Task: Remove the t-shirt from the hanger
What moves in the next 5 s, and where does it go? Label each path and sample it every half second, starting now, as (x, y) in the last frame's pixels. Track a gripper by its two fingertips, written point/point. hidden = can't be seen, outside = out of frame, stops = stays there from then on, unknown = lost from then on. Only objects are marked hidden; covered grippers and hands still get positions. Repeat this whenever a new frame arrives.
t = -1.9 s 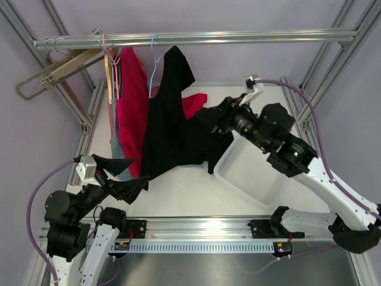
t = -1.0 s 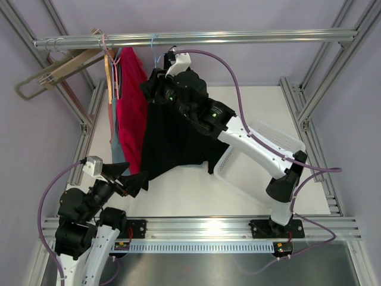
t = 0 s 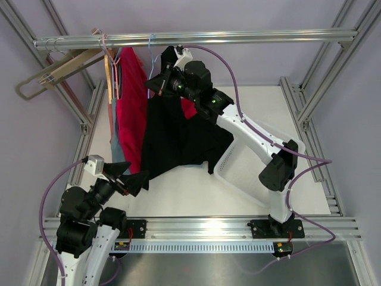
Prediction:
black t-shirt: (177, 127) (180, 129) (183, 132) (184, 139) (185, 142) (188, 141) (191, 132) (192, 128) (195, 135) (199, 145) (203, 146)
light blue wire hanger: (156, 69) (158, 77) (161, 88) (165, 107) (166, 115) (169, 116) (169, 105) (169, 99) (156, 111) (139, 138) (134, 155)
left gripper: (131, 163)/(149, 172) (131, 155)/(147, 165) (132, 145)/(146, 152) (151, 128)/(160, 132) (161, 121)/(167, 124) (165, 119)/(168, 121) (166, 106)/(167, 108) (166, 97)/(167, 100) (156, 100)/(157, 102) (135, 121)/(137, 123) (136, 140)/(137, 143)
right gripper: (145, 83)/(147, 82) (148, 95)/(151, 93) (152, 111)/(154, 109) (157, 130)/(159, 128) (159, 139)/(161, 137) (159, 147)/(170, 138) (158, 174)/(175, 162) (161, 184)/(172, 181) (174, 188)/(180, 186) (195, 170)/(197, 168) (217, 137)/(220, 134)

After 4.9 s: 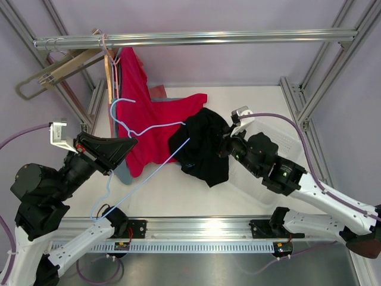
black t-shirt: (204, 146) (200, 147) (227, 98) (250, 95) (256, 124) (259, 139) (257, 158) (255, 167) stops
light blue wire hanger: (135, 154) (129, 160) (118, 157) (124, 149) (138, 141) (148, 134) (161, 125) (186, 107) (216, 85) (225, 72) (227, 75)
left gripper: (137, 139)/(138, 142) (132, 146)/(133, 148) (111, 144)/(111, 147) (114, 137)/(115, 140) (133, 129)/(133, 131) (144, 120)/(145, 122) (160, 110)/(161, 113) (189, 91)/(190, 94) (219, 70)/(220, 72) (226, 57)/(228, 59) (228, 60)/(229, 63)
right gripper: (220, 136)/(222, 133) (201, 142)/(203, 140) (236, 92)/(238, 90) (260, 65)/(262, 62) (261, 85)/(264, 82) (265, 114)/(268, 112) (261, 146)/(264, 143) (260, 159)/(267, 155) (263, 162)/(275, 157) (254, 165)/(271, 158) (254, 166)/(271, 158)

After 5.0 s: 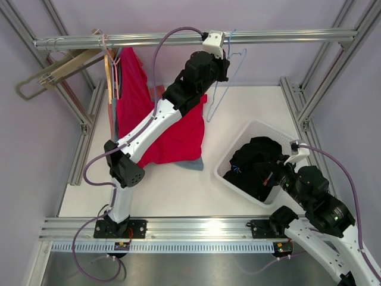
bright red t-shirt: (155, 121) (155, 121) (155, 121) (155, 121) (156, 120) (155, 120) (156, 120) (158, 120) (163, 127) (177, 129) (171, 134)
pink wire hanger: (117, 67) (117, 67) (117, 67) (117, 67) (117, 67) (117, 67) (117, 66) (124, 64) (139, 76) (159, 94) (155, 93)
left gripper: (228, 61)/(229, 63) (174, 61)/(185, 67) (117, 65)/(137, 75) (113, 71)/(126, 75) (113, 72)/(123, 73) (116, 70)/(123, 71) (119, 71)/(123, 72) (124, 73)/(127, 74) (139, 85)/(142, 87) (162, 104)/(163, 106) (157, 100)/(159, 102)
right gripper: (254, 166)/(271, 158) (248, 163)/(266, 156) (241, 160)/(260, 153) (226, 167)/(241, 159) (215, 172)/(229, 164) (211, 173)/(226, 163) (209, 173)/(225, 161) (203, 173)/(221, 159) (182, 182)/(196, 166) (145, 189)/(155, 178) (148, 199)/(151, 196)

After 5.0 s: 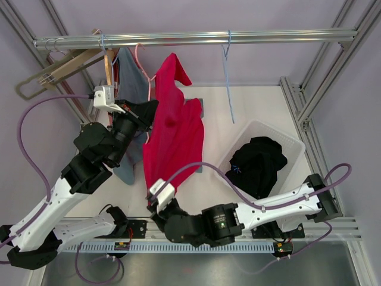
bright red t-shirt: (171, 134) (149, 132) (160, 133) (167, 139) (168, 132) (227, 122) (259, 117) (276, 130) (260, 163) (257, 168) (257, 168)
pink wire hanger: (154, 92) (104, 105) (117, 133) (120, 147) (95, 149) (92, 141) (113, 139) (121, 137) (129, 133) (139, 124) (175, 97)
left gripper: (157, 100)/(158, 102) (107, 110)/(108, 112) (118, 139)/(119, 142) (121, 155)/(122, 158) (93, 161)/(94, 164) (88, 150)/(89, 153) (110, 144)/(111, 147) (119, 141)/(120, 144) (129, 138)/(130, 141) (138, 130)/(140, 133) (177, 96)/(179, 99)
right gripper: (148, 200)/(151, 198) (158, 213)/(161, 210) (178, 152)/(180, 150) (164, 146)/(167, 143) (190, 136)/(192, 134) (261, 100)/(263, 96) (276, 93)/(278, 89) (294, 122)/(297, 119) (246, 170)/(249, 167) (261, 157)/(279, 155) (259, 153)/(280, 151)

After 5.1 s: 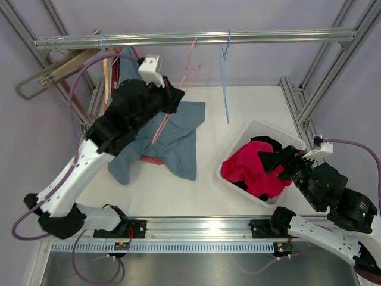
grey-blue t-shirt: (149, 125) (149, 125) (149, 125) (149, 125) (149, 125) (149, 125) (150, 125) (155, 126) (160, 129) (163, 131) (152, 139)
pink wire hanger: (181, 92) (191, 71) (196, 72) (205, 74) (198, 74) (204, 74) (204, 74) (201, 74) (199, 74) (198, 74) (203, 74)
light blue wire hanger: (114, 68) (114, 68) (114, 68) (114, 68) (114, 68) (114, 68) (114, 68) (123, 77) (132, 88) (138, 98) (113, 102)
left gripper: (183, 91)/(185, 94) (195, 71)/(197, 73) (190, 68)/(199, 82) (154, 70)/(172, 85) (104, 77)/(117, 93) (105, 73)/(113, 87) (110, 68)/(116, 77) (121, 81)/(125, 87) (132, 95)/(135, 99) (140, 109)/(141, 111) (117, 112)/(119, 115)
right gripper: (258, 153)/(280, 151) (250, 156)/(275, 152) (248, 157)/(273, 153) (245, 157)/(269, 153) (234, 159)/(257, 154) (230, 160)/(252, 155) (225, 161)/(247, 154) (199, 168)/(218, 158) (171, 176)/(187, 163) (141, 186)/(154, 171) (136, 208)/(143, 198)

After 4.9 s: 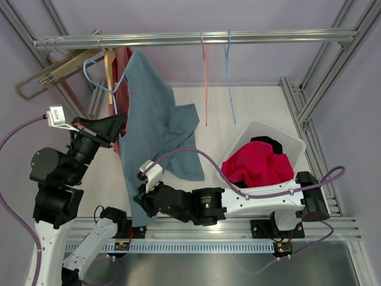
grey-blue t-shirt: (154, 135) (145, 150) (155, 137) (155, 131) (153, 127) (205, 106) (258, 112) (278, 119) (270, 149) (264, 166) (264, 167)
pink wire hanger: (205, 74) (198, 74) (200, 74) stops
light blue wire hanger: (118, 100) (100, 107) (97, 137) (84, 149) (69, 157) (62, 147) (84, 128) (104, 123) (119, 125) (134, 120) (154, 100)
left gripper: (124, 114)/(126, 116) (97, 108)/(99, 111) (94, 146)/(96, 149) (75, 165)/(78, 167) (54, 179)/(57, 182) (46, 166)/(49, 168) (75, 139)/(77, 142) (98, 131)/(101, 133) (114, 130)/(116, 133) (130, 121)/(132, 123) (153, 97)/(155, 99)
right gripper: (134, 198)/(142, 187) (142, 233)/(146, 229) (164, 156)/(166, 154) (166, 135)/(169, 132) (166, 123)/(168, 121) (234, 72)/(236, 69) (266, 62)/(269, 58) (301, 70)/(305, 66) (268, 141)/(272, 137) (264, 160)/(277, 159) (268, 152)/(286, 151)

